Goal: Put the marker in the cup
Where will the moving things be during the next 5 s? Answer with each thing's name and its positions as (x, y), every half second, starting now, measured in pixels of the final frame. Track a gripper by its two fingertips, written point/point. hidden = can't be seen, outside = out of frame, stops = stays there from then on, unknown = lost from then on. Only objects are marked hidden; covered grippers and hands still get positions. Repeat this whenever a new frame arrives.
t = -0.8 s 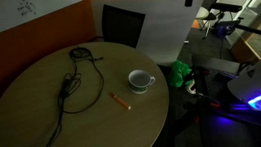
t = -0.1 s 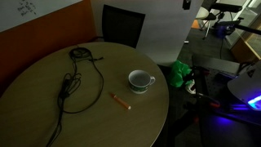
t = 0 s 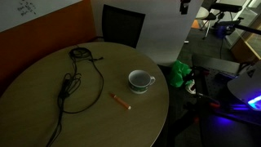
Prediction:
gripper: (181, 11)/(183, 14) (172, 33)/(171, 41) (173, 50)/(166, 62) (163, 59)/(152, 70) (163, 59)/(152, 69) (152, 70)/(140, 80) (140, 86)/(127, 98) (130, 95)/(118, 108) (126, 100)/(115, 111) (120, 104)/(116, 108) (118, 102)/(115, 104)

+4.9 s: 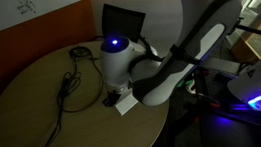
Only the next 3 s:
orange marker: hidden (122, 94) (138, 82) (147, 77) (144, 80) (139, 82) (142, 82)
gripper: (118, 102)/(116, 104) (124, 94)/(121, 96) (140, 81)/(137, 83) (151, 78)/(148, 80) (149, 79)/(146, 81) (140, 75)/(131, 79) (138, 64)/(124, 72)

